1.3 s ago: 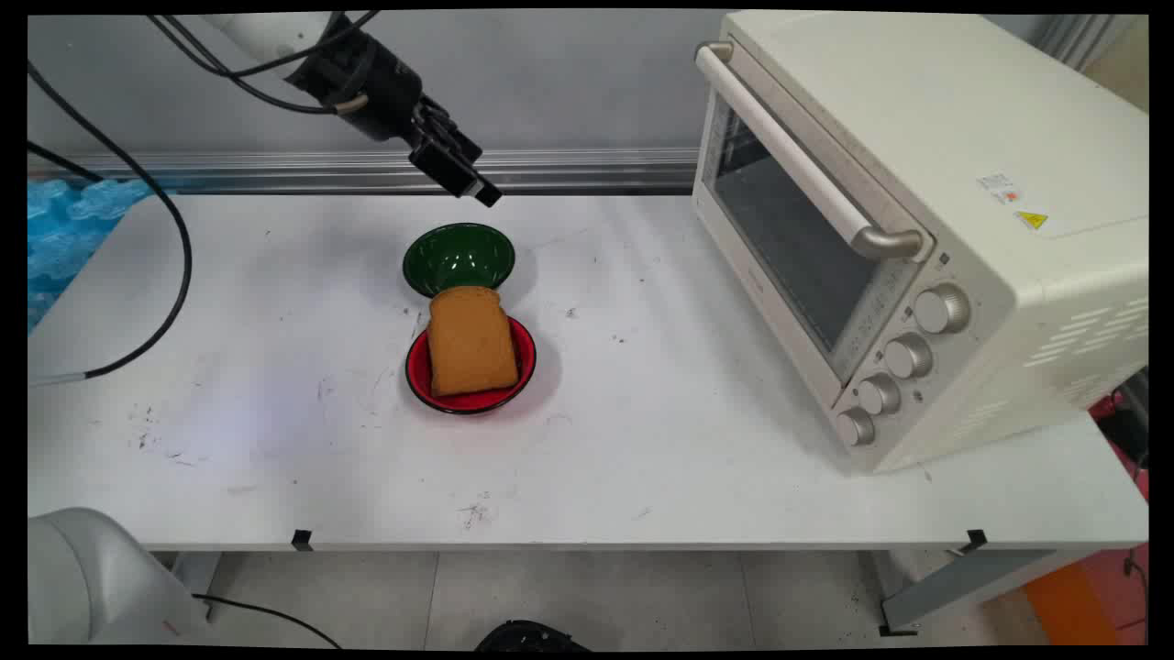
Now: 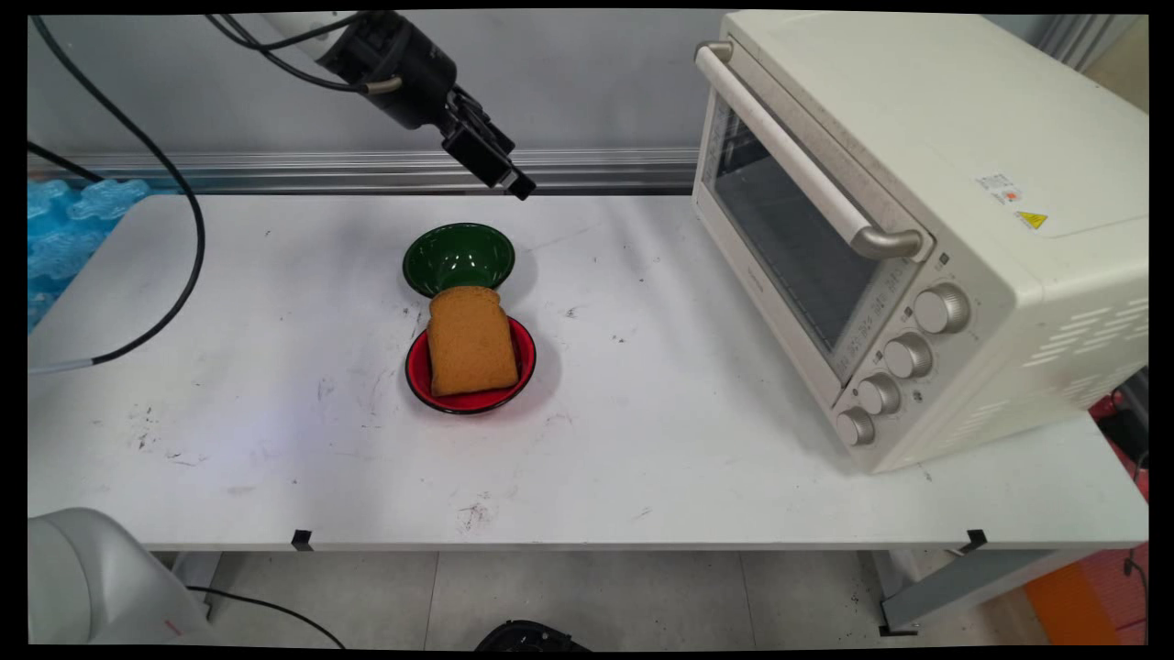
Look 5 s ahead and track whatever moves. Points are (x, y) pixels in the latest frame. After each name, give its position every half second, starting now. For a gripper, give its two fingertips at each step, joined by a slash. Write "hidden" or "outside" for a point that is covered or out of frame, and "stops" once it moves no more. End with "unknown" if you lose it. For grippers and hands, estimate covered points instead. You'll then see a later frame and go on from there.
black robot gripper: (523, 196)/(530, 187) (547, 186)/(555, 177) (571, 176)/(580, 166) (596, 160)/(605, 151) (624, 135)/(633, 126) (638, 118)/(647, 108) (659, 102)/(669, 91) (692, 89)/(703, 78) (726, 77)/(737, 68) (753, 70)/(764, 61) (764, 81)/(774, 72)

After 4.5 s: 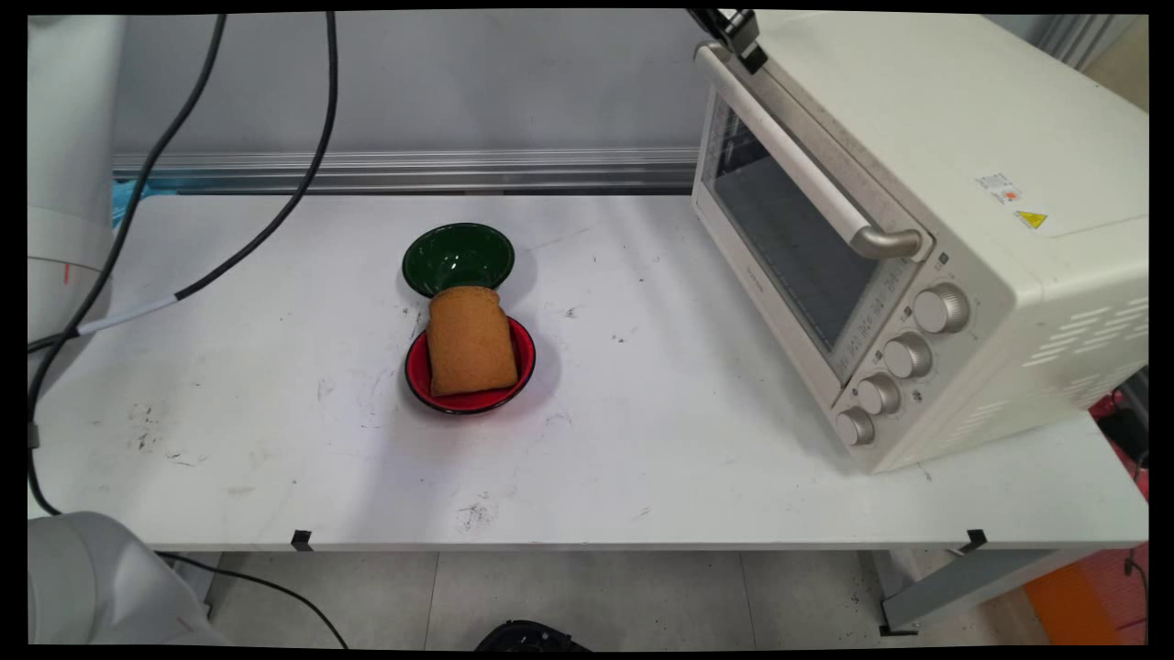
toaster oven glass door with handle: (794, 213) (794, 213) (794, 213) (793, 213) (791, 214) (778, 221) (763, 228) (751, 233) (739, 240) (727, 246) (711, 257)
black robot gripper: (752, 70)/(763, 61) (763, 80)/(774, 71) (769, 95)/(780, 86) (767, 106)/(778, 97) (763, 115)/(774, 106) (744, 134)/(755, 125) (720, 153)/(731, 143) (700, 171)/(711, 160) (682, 187)/(693, 178) (664, 201)/(675, 192) (638, 225)/(649, 215)

